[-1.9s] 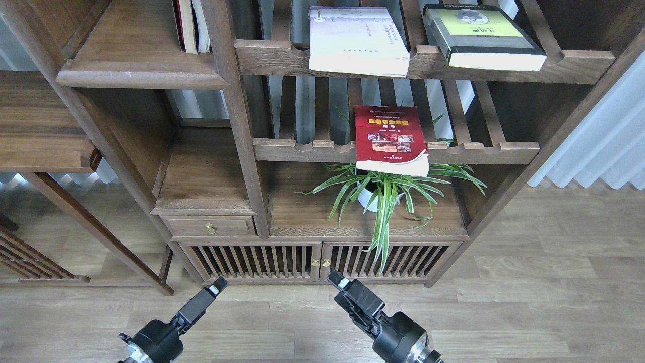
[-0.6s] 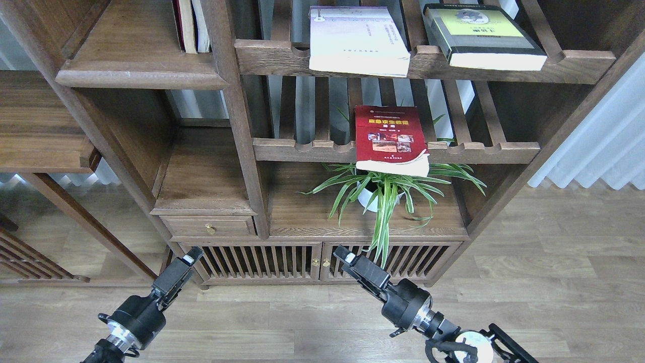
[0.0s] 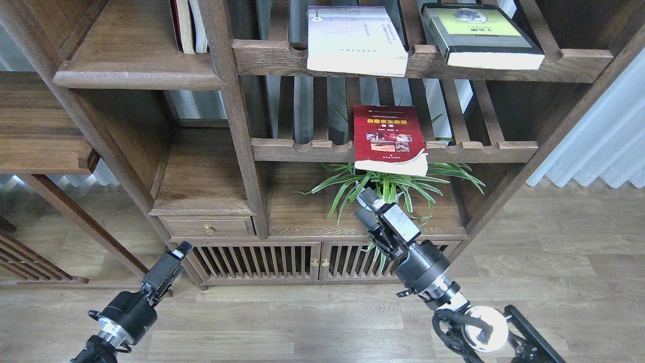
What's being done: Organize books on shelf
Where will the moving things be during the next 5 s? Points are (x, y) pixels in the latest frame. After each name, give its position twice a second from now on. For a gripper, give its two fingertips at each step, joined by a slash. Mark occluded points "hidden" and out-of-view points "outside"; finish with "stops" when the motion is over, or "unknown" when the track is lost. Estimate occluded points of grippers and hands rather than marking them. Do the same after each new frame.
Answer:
red book: (390, 140) (390, 140) (390, 140) (390, 140) (376, 144) (320, 248) (309, 289) (290, 307) (282, 312) (286, 312) (185, 238)
robot's left gripper: (178, 241)/(213, 269) (164, 239)/(201, 265) (153, 239)/(190, 264) (153, 240)/(190, 265) (150, 245)/(188, 270) (158, 282)/(192, 306) (177, 277)/(212, 300) (225, 279)/(255, 304) (262, 287)/(282, 305) (281, 296)/(283, 298) (199, 246)/(201, 247)
robot's right gripper: (384, 177)/(345, 207) (354, 186)/(322, 214) (372, 160)/(340, 182) (405, 150)/(379, 155) (373, 162)/(371, 163) (311, 264)/(309, 266) (319, 306)/(317, 308) (301, 326)/(299, 329) (292, 333)/(291, 336) (293, 332)/(290, 337) (314, 314)/(290, 358)

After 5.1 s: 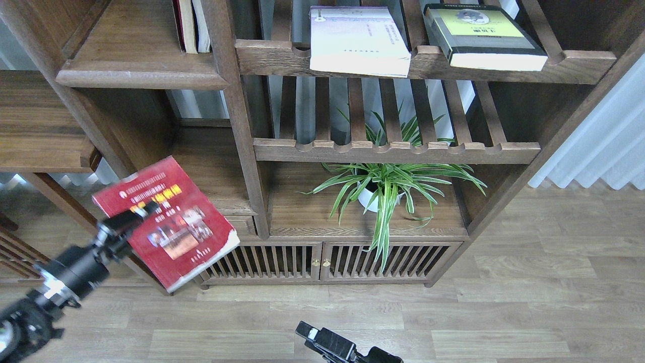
red book: (166, 224) (58, 42) (56, 12) (93, 5) (60, 1) (113, 3) (119, 6) (143, 1) (158, 4) (158, 17) (157, 20)
robot's left gripper: (178, 222)/(180, 224) outside outside outside outside outside outside outside outside outside outside
robot's right gripper: (315, 313)/(291, 358) (319, 315)/(296, 358) (319, 312)/(295, 356) (330, 266)/(303, 304) (372, 200)/(335, 223) (379, 191)/(340, 209) (377, 183)/(338, 201) (373, 178)/(334, 196) (375, 178)/(336, 195) (374, 175)/(335, 192) (375, 172)/(336, 189)

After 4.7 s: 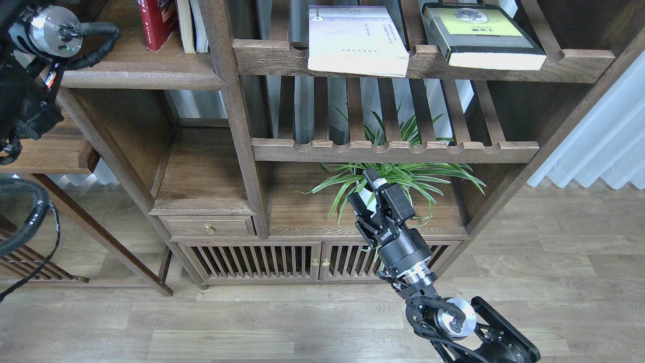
green and black book: (482, 36) (482, 36) (482, 36) (482, 36) (482, 36) (482, 36) (482, 36) (497, 35) (548, 28) (585, 78) (557, 158)
robot's left gripper: outside outside outside/(139, 22) (111, 55)/(152, 106) (88, 38)/(135, 90) (91, 40)/(138, 91) (90, 35)/(138, 86) (78, 26)/(128, 78) (83, 35)/(133, 85) (98, 48)/(144, 96) (135, 89)/(171, 132)
robot's right gripper: (374, 175)/(335, 192) (376, 169)/(336, 186) (396, 133)/(352, 147) (486, 98)/(436, 110) (507, 66)/(458, 77) (523, 47)/(476, 55) (516, 39)/(484, 45) (491, 52)/(490, 52) (549, 38)/(547, 39) (577, 113)/(575, 114) (576, 210)/(574, 210)

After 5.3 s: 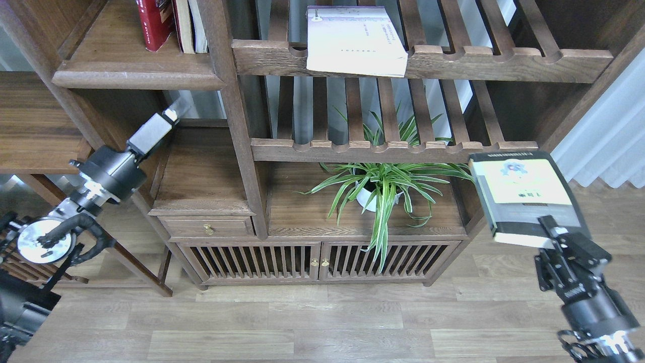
green and black book: (526, 199) (450, 189) (392, 196) (361, 210) (326, 232) (315, 234) (282, 183) (214, 73) hidden hidden hidden
robot's left gripper: (170, 89)/(209, 130) (198, 94)/(244, 132) (238, 153)/(277, 188) (278, 188)/(316, 220) (288, 198)/(325, 229) (312, 215)/(312, 215) (270, 168)/(270, 168) (181, 9)/(181, 10) outside outside outside
robot's right gripper: (537, 221)/(535, 221) (449, 212)/(448, 213) (404, 213)/(403, 214) (374, 231)/(373, 232) (342, 254)/(341, 256) (335, 258)/(333, 259) (353, 244)/(331, 268) (357, 241)/(334, 263) (354, 238)/(331, 260) (351, 237)/(328, 259) (349, 234)/(326, 255)

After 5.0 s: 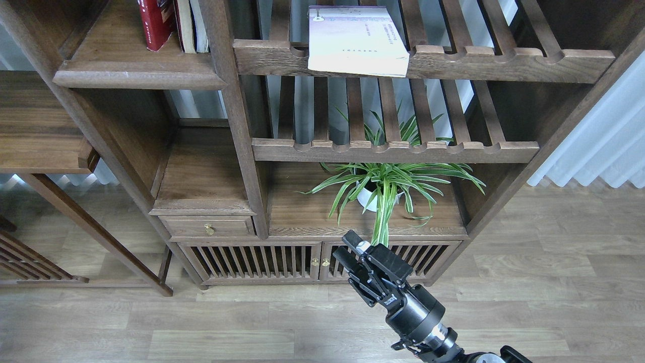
robot's right gripper: (349, 234)/(326, 255) (345, 228)/(321, 249) (342, 218)/(317, 239) (331, 205)/(306, 226) (330, 200)/(303, 220) (327, 199)/(300, 218) (324, 198)/(297, 217) (321, 196)/(294, 214) (317, 194)/(289, 212) stops

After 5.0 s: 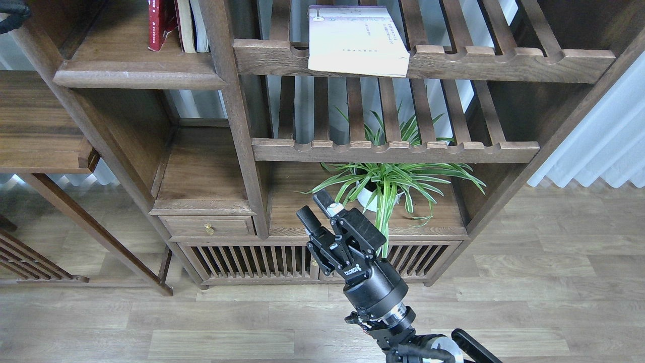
green and black book: hidden hidden (100, 1) (126, 19) (132, 24) stops
robot's left gripper: outside outside outside outside outside outside outside/(118, 40) (67, 50)/(92, 106) (78, 117)/(108, 164) (73, 124)/(108, 169) (74, 124)/(109, 168)
robot's right gripper: (316, 192)/(289, 211) (317, 194)/(289, 213) (316, 194)/(289, 213) (316, 194)/(289, 213) (321, 190)/(294, 208) (342, 166)/(314, 182) (334, 128)/(302, 149) (318, 115)/(283, 140) (324, 87)/(289, 109) (360, 42)/(325, 60) (358, 55)/(357, 55)

